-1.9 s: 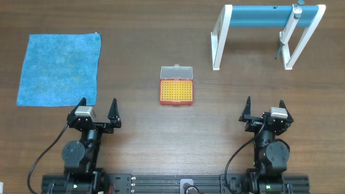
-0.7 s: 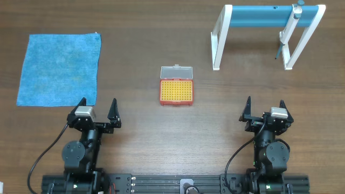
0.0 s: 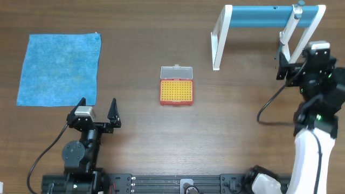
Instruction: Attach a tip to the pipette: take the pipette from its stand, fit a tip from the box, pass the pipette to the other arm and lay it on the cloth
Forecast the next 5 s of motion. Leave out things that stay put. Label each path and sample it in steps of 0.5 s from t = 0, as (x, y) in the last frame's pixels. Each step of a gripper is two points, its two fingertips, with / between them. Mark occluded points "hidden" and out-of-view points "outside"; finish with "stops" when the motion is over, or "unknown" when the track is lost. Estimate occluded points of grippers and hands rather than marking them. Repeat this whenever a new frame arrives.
white and blue pipette: (290, 27) (290, 27) (290, 27) (290, 27) (290, 26) (293, 22) (267, 23) (185, 44) (170, 68) stops
right gripper: (281, 52)/(309, 47) (275, 42)/(302, 40) (277, 37)/(300, 36) (278, 33)/(299, 32) (281, 28)/(297, 29) (282, 22)/(299, 25) (254, 22)/(272, 23) (172, 56)/(176, 46) (160, 77)/(162, 68) stops

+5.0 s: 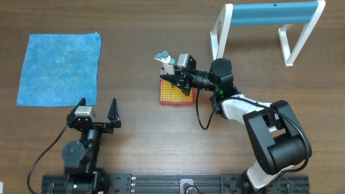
white and blue pipette: (169, 68) (168, 68) (168, 68) (168, 68) (168, 69) (168, 69) (170, 65) (182, 44) (191, 27) (187, 34) (181, 43)
yellow pipette tip: (172, 90) (172, 90) (172, 90) (172, 90) (172, 90) (172, 90) (173, 87) (178, 72) (181, 61) (178, 78) (176, 91)
right gripper: (160, 76)/(162, 68) (160, 76)/(162, 68) (159, 77)/(162, 68) (159, 77)/(162, 69) (159, 77)/(162, 69) (159, 77)/(162, 69) (161, 74)/(164, 65) (169, 53)/(173, 44) (175, 37)/(180, 27) (172, 48)/(175, 39) (167, 58)/(169, 50)

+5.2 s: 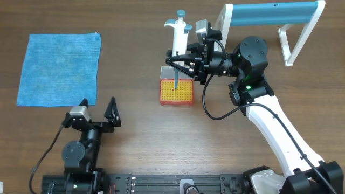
white and blue pipette: (179, 45) (178, 47) (178, 49) (177, 51) (173, 54) (169, 57) (166, 60) (151, 62) (120, 76) (105, 93) (88, 77)
yellow pipette tip: (175, 94) (176, 96) (176, 97) (176, 99) (173, 102) (170, 104) (168, 108) (155, 114) (130, 127) (111, 137) (91, 116)
left gripper: (85, 99)/(113, 97) (99, 53)/(116, 56) (120, 19)/(127, 29) (163, 31)/(163, 51) (164, 34)/(167, 52) (166, 37)/(171, 52) (168, 40)/(175, 53) (150, 40)/(158, 49) (116, 54)/(125, 58) (99, 73)/(109, 77) (84, 63)/(93, 65)
right gripper: (165, 60)/(168, 53) (165, 62)/(167, 55) (165, 65)/(167, 57) (164, 67)/(166, 59) (161, 70)/(162, 62) (157, 74)/(158, 65) (155, 78)/(158, 66) (173, 74)/(179, 56) (201, 68)/(202, 54) (220, 88)/(221, 75) (249, 106)/(264, 102)

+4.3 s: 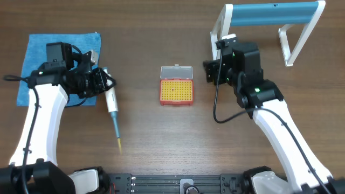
white and blue pipette: (111, 99) (95, 83) (78, 68) (70, 59) (74, 60) (77, 61) (80, 63) (82, 64) stops
yellow pipette tip: (120, 145) (99, 124) (78, 104) (68, 91) (71, 93) (73, 95) (75, 98) (77, 101) stops
left gripper: (106, 78)/(116, 82) (90, 67)/(100, 70) (74, 56)/(84, 57) (66, 50)/(75, 50) (70, 51)/(79, 51) (70, 48)/(81, 48) (64, 38)/(80, 39) (57, 29)/(78, 30) (21, 35)/(49, 34) (8, 74)/(31, 72) (21, 90)/(50, 90)
right gripper: (208, 80)/(204, 64) (237, 99)/(247, 91) (267, 117)/(290, 118) (275, 120)/(306, 125) (252, 105)/(280, 106) (238, 96)/(263, 95) (236, 97)/(260, 95) (233, 98)/(257, 96) stops

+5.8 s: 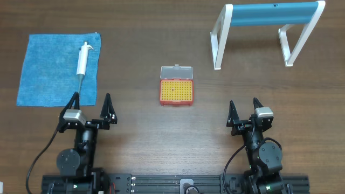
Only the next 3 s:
left gripper: (77, 92)/(108, 93) (79, 100)/(106, 95) (78, 100)/(106, 96) stops
right gripper: (231, 100)/(255, 98) (231, 100)/(255, 98) (231, 100)/(255, 98) (231, 100)/(255, 98) (236, 99)/(260, 98) (243, 98)/(268, 98) (247, 98)/(273, 98)

